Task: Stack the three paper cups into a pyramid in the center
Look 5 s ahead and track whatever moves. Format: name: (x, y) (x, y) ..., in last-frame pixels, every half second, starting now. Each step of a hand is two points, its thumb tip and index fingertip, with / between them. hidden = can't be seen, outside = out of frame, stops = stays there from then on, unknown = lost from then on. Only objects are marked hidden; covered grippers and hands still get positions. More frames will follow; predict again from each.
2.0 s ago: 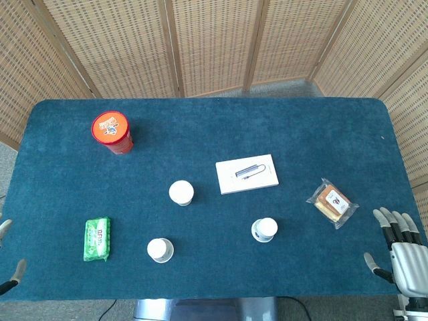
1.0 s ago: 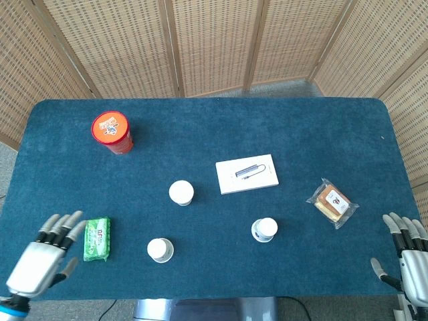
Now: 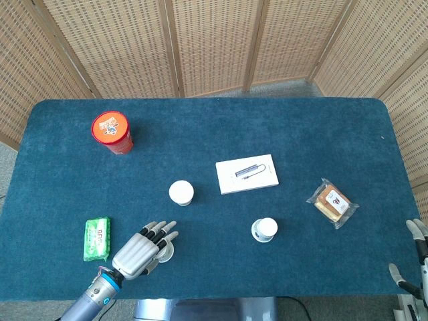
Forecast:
white paper cup: (160, 250) (160, 250) (163, 247) (181, 235) (200, 224) (215, 219) stops
left robot hand: (157, 261)/(177, 233) (164, 262)/(179, 241) (169, 256)/(180, 239) (187, 246)/(198, 229) (206, 233)/(216, 216) (221, 228)/(231, 213) (221, 233)/(240, 204) (189, 229)/(210, 197) (113, 238)/(127, 200) (70, 249)/(77, 207) (64, 250)/(68, 208)
right robot hand: (391, 265)/(408, 222) (395, 267)/(413, 224) (395, 267)/(413, 224) (398, 269)/(416, 226) (399, 271)/(418, 227) (402, 272)/(421, 228) (401, 270)/(419, 225) (374, 262)/(383, 217) (327, 259)/(322, 213) (293, 259)/(279, 215) (277, 250)/(263, 210)

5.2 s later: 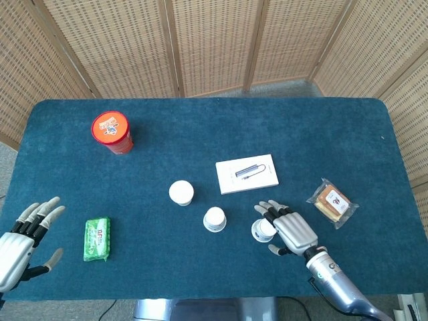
white paper cup with blue logo: (264, 230) (264, 230) (264, 231) (265, 232) (255, 229) (244, 225) (239, 221) (236, 221) stops
left robot hand: (62, 250)/(64, 208) (58, 252)/(61, 210) (55, 254)/(56, 211) (56, 254)/(58, 211) (53, 253)/(54, 211) (50, 253)/(49, 211) (46, 254)/(44, 212) (45, 254)/(43, 212) (43, 254)/(41, 212) (45, 255)/(44, 213) (50, 257)/(52, 215)
right robot hand: (270, 246)/(256, 207) (269, 243)/(256, 208) (270, 240)/(259, 211) (272, 240)/(263, 216) (262, 237)/(252, 213) (252, 232)/(241, 209) (247, 228)/(236, 206) (243, 227)/(232, 205) (241, 227)/(229, 205) (244, 227)/(229, 201) (249, 219)/(234, 194)

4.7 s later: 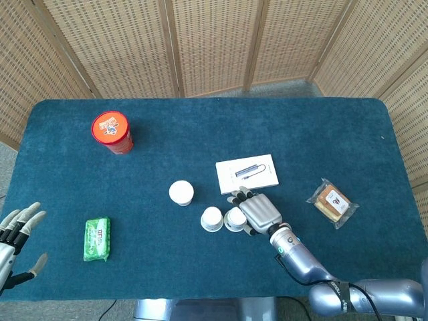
white paper cup with green print: (181, 193) (181, 193) (181, 193) (181, 193) (181, 193) (181, 193) (181, 193) (181, 193) (181, 193) (176, 193) (160, 189)
left robot hand: (46, 255)/(45, 213) (53, 258)/(57, 216) (74, 251)/(84, 212) (116, 236)/(132, 201) (142, 219)/(158, 187) (153, 215)/(169, 183) (174, 212)/(190, 182) (182, 210)/(198, 180) (184, 208)/(198, 180) (182, 205)/(193, 186) (162, 199)/(173, 182)
right robot hand: (245, 227)/(229, 199) (251, 215)/(238, 191) (279, 209)/(269, 181) (305, 223)/(296, 190) (316, 223)/(308, 191) (316, 223)/(307, 190) (322, 222)/(314, 190) (326, 223)/(319, 190) stops

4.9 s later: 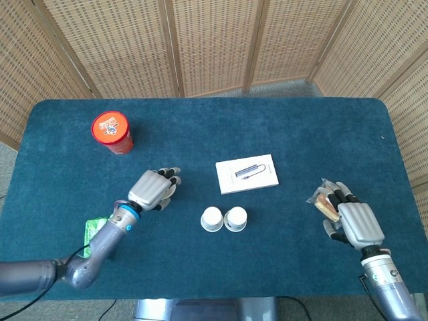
white paper cup with green print: (163, 189) (147, 192) (145, 194) (157, 193) (158, 193) (158, 193) (158, 193) (158, 193) (154, 189) (145, 181) (141, 181)
left robot hand: (169, 200)/(179, 182) (138, 193)/(150, 181) (136, 194)/(149, 182) (159, 201)/(175, 182) (145, 198)/(162, 171) (131, 196)/(148, 168) (138, 198)/(154, 172) (146, 199)/(160, 179) (145, 195)/(158, 177) (138, 189)/(155, 171) (129, 185)/(151, 171)
right robot hand: (325, 221)/(318, 189) (323, 222)/(317, 189) (325, 222)/(319, 188) (330, 223)/(325, 188) (329, 223)/(324, 189) (326, 224)/(321, 189) (329, 223)/(324, 188) (332, 223)/(327, 187) (333, 222)/(329, 186) (332, 222)/(328, 187) (334, 224)/(332, 188)

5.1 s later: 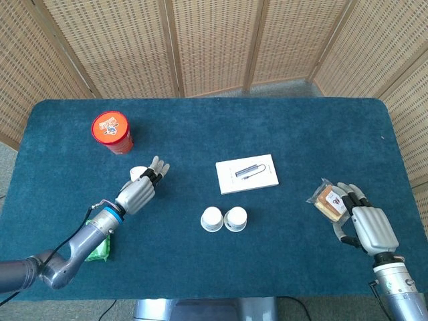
white paper cup with green print: (140, 181) (142, 194) (144, 204) (143, 204) (143, 204) (143, 204) (144, 204) (147, 202) (161, 198) (191, 199) (214, 205)
left robot hand: (127, 184)/(150, 171) (130, 194)/(155, 182) (134, 199)/(158, 185) (132, 199)/(153, 173) (126, 217)/(146, 187) (134, 217)/(151, 192) (140, 214)/(152, 195) (143, 210)/(153, 193) (156, 205)/(167, 187) (185, 206)/(196, 187) (209, 212)/(220, 194)
right robot hand: (335, 224)/(332, 188) (337, 224)/(336, 187) (337, 224)/(336, 187) (332, 224)/(328, 187) (330, 224)/(327, 187) (333, 225)/(331, 188) (335, 225)/(334, 188) (337, 224)/(336, 187) (337, 225)/(336, 188) (336, 225)/(335, 188) (342, 229)/(341, 190)

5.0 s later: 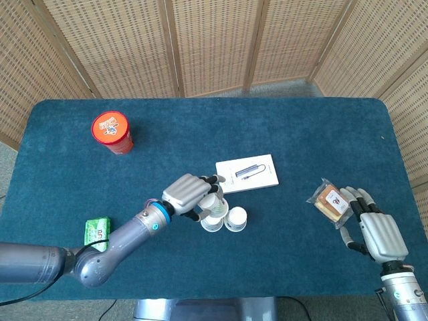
white paper cup with green print: (214, 205) (225, 213) stops
left robot hand: (209, 212)/(220, 194) (220, 219)/(233, 201) (222, 223)/(235, 203) (220, 222)/(233, 203) (220, 220)/(239, 194) (211, 215)/(233, 182) (173, 204)/(193, 165) (95, 215)/(105, 170) (9, 241)/(5, 195) outside outside
right robot hand: (342, 229)/(341, 190) (350, 229)/(351, 191) (354, 230)/(356, 191) (354, 229)/(356, 191) (357, 229)/(358, 191) (359, 227)/(361, 188) (361, 221)/(363, 181) (364, 216)/(364, 177) (371, 219)/(374, 180) (371, 226)/(375, 188) (372, 228)/(377, 191)

